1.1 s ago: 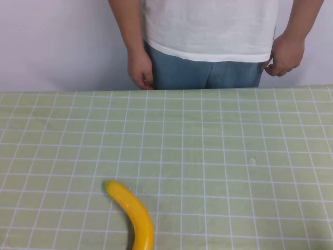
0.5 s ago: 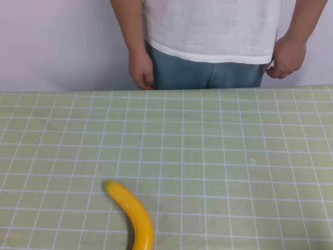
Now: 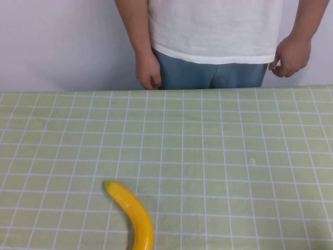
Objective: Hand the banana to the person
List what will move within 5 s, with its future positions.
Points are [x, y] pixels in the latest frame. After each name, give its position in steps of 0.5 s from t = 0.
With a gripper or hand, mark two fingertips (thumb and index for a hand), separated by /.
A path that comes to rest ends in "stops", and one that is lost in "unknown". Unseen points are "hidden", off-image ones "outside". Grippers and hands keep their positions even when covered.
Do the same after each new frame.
yellow banana: [139, 217] [139, 217] [139, 217] [139, 217] [139, 217] [139, 217] [139, 217] [135, 217] [112, 182] [117, 115] [153, 96]
hand on the left: [159, 84]/[158, 90] [155, 86]/[153, 91] [153, 87]/[151, 92] [154, 87]/[152, 92] [156, 86]/[153, 92] [156, 86]/[153, 91] [156, 86]/[153, 91] [159, 84]/[159, 89] [152, 91]/[173, 107] [126, 112]/[164, 145] [121, 116]/[156, 137]
hand on the right: [270, 68]/[274, 69] [264, 66]/[267, 68] [262, 64]/[265, 67] [261, 63]/[264, 65] [262, 63]/[265, 65] [262, 63]/[265, 65] [263, 63]/[265, 65] [262, 63]/[265, 65] [262, 63]/[264, 65] [263, 63]/[266, 65] [265, 62]/[267, 64]
robot's left gripper: outside outside outside outside [62, 185]/[62, 185] [106, 202]/[106, 202] [120, 235]/[151, 228] [133, 243]/[157, 242] [96, 211]/[108, 220] [78, 120]/[84, 137] [135, 94]/[134, 109]

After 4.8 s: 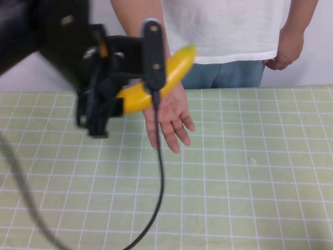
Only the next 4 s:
yellow banana: [150, 92] [158, 103] [162, 105] [161, 102] [159, 100] stops
hand on the left: [123, 113]/[156, 149] [119, 122]/[157, 119] [126, 123]/[162, 110] [125, 121]/[162, 106] [124, 120]/[161, 103] [122, 119]/[160, 103] [123, 119]/[161, 102] [124, 118]/[162, 102] [125, 118]/[163, 102]
robot's left gripper: [113, 94]/[112, 112] [141, 105]/[140, 120] [122, 72]/[131, 95] [92, 169]/[92, 169] [63, 221]/[63, 222] [60, 223]/[60, 223] [19, 166]/[19, 166] [9, 234]/[9, 234] [11, 241]/[11, 241]

